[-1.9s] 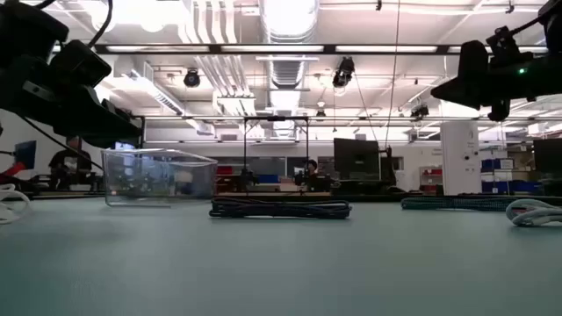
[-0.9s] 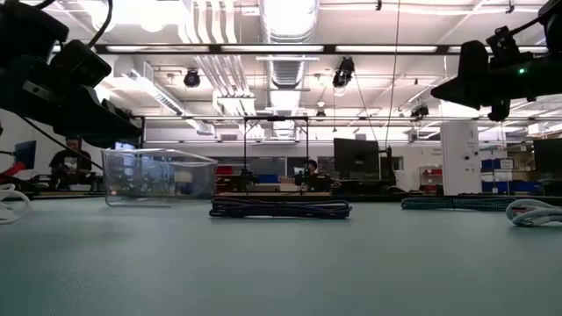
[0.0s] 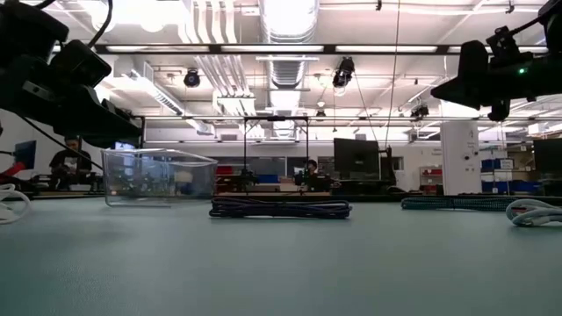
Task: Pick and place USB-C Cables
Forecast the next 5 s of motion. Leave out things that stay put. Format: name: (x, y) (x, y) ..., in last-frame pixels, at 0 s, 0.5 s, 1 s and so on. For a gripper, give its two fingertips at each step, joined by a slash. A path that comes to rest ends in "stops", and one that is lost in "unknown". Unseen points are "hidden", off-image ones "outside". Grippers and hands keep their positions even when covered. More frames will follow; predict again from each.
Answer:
robot's left gripper: (137, 136)/(136, 136) (137, 136)/(136, 136) (137, 136)/(136, 136) (153, 58)/(153, 58) (146, 9)/(145, 8) outside outside outside outside (279, 38)/(280, 37) (279, 126)/(279, 126)
robot's right gripper: (429, 98)/(430, 99) (429, 98)/(430, 99) (429, 98)/(430, 99) (429, 97)/(430, 98) (429, 98)/(430, 99) (428, 57)/(428, 59) (430, 45)/(430, 46) stops

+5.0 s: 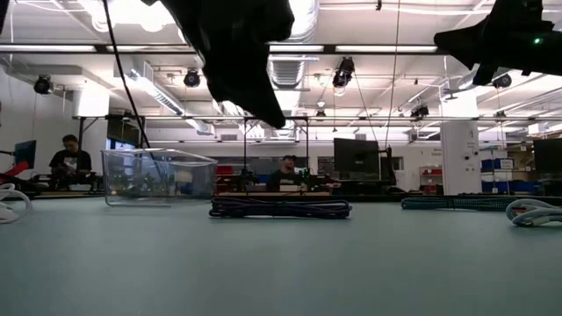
dark purple bundled cable: (280, 208) (280, 208) (280, 208) (280, 208) (280, 208) (280, 208) (280, 208) (279, 201) (274, 127) (239, 68) (203, 77)
robot's left gripper: (279, 126)/(279, 126) (297, 147)/(297, 147) (292, 155)/(297, 153) (291, 179)/(298, 180) (286, 189)/(292, 195) (274, 205)/(279, 213) (274, 209)/(276, 212) (276, 204)/(277, 204) (280, 127)/(280, 126) (238, 61)/(239, 61) (204, 76)/(205, 75)

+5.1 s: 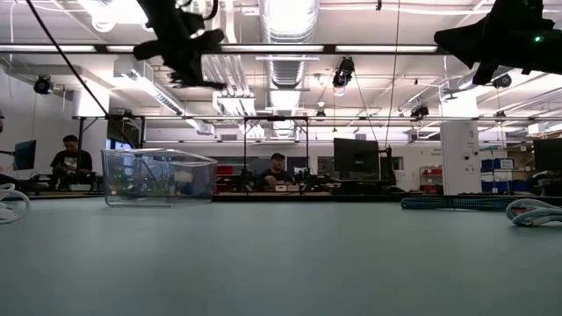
dark purple bundled cable: (196, 82) (146, 114) (148, 146) (159, 157) (166, 165) (168, 167) (170, 170) (170, 170) (170, 170) (170, 170) (168, 175)
robot's left gripper: (197, 86)/(199, 85) (145, 117)/(147, 117) (146, 144)/(148, 145) (159, 153)/(160, 153) (163, 160)/(164, 161) (166, 170)/(167, 170) (169, 170)/(171, 171) stops

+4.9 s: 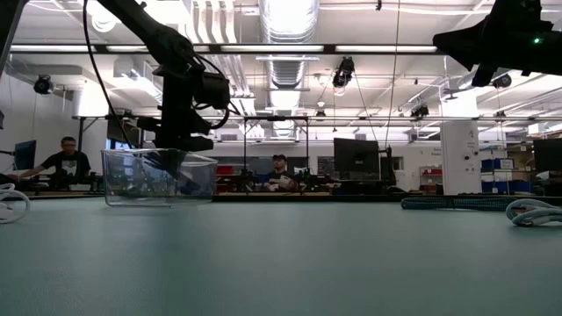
dark purple bundled cable: (170, 170) (159, 191) (156, 196) stops
robot's left gripper: (171, 171)/(172, 171) (168, 169)/(174, 172) (169, 168)/(177, 172) (192, 128)/(199, 130) (215, 92)/(217, 91) (224, 82)/(226, 78) (226, 76)/(229, 71) (224, 82)/(226, 78) (226, 74)/(229, 69) stops
robot's right gripper: (430, 45)/(430, 46) (430, 45)/(430, 46) (430, 46)/(430, 47) (427, 54)/(427, 55) (423, 71)/(423, 71) (421, 70)/(421, 71) (414, 80)/(414, 82) (407, 110)/(407, 111) (431, 156)/(431, 157) (434, 174)/(435, 174) (429, 197)/(433, 193)

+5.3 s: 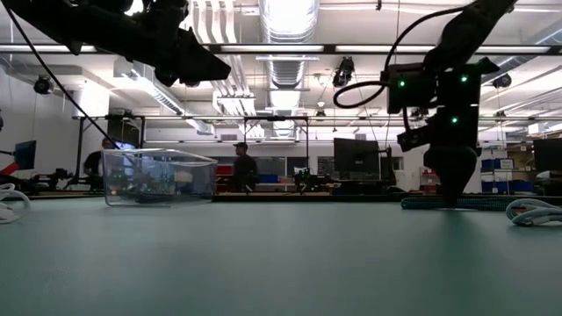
teal braided bundled cable: (458, 204) (457, 204) (455, 203) (421, 182) (353, 137) (306, 90) (293, 66) (291, 57) stops
robot's left gripper: (226, 75)/(229, 70) (227, 73)/(229, 68) (227, 71)/(230, 65) (228, 63)/(230, 55) (233, 48)/(234, 38) (252, 62)/(254, 52) (268, 66)/(270, 55) (294, 65)/(296, 52) (307, 64)/(308, 56) (307, 61)/(307, 60) (307, 64)/(307, 63)
robot's right gripper: (427, 209)/(431, 203) (427, 213)/(429, 209) (426, 212)/(426, 212) (397, 181)/(398, 181) (329, 121)/(329, 121) (292, 67)/(292, 67) (284, 37)/(284, 37) (285, 32)/(285, 32) (285, 30)/(285, 30) (286, 26)/(284, 34) (292, 20)/(288, 37)

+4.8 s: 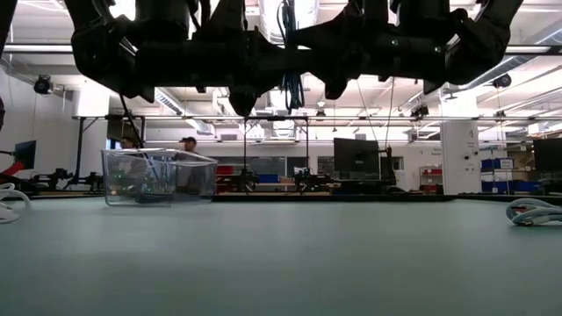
teal braided bundled cable: (291, 54) (291, 54) (290, 74) (291, 100) (292, 128) (271, 140) (246, 123) (217, 114) (185, 125) (171, 132) (164, 138)
robot's left gripper: (307, 63)/(307, 62) (307, 63)/(307, 62) (306, 86)/(306, 85) (302, 117)/(303, 116) (298, 146)/(299, 145) (270, 156)/(271, 156) (247, 135)/(247, 135) (211, 127)/(212, 127) (176, 136)/(177, 137) (164, 141)/(165, 141) (159, 147)/(160, 147)
robot's right gripper: (288, 21)/(285, 36) (306, 33)/(304, 48) (342, 71)/(342, 80) (362, 83)/(361, 90) (370, 90)/(368, 97) stops

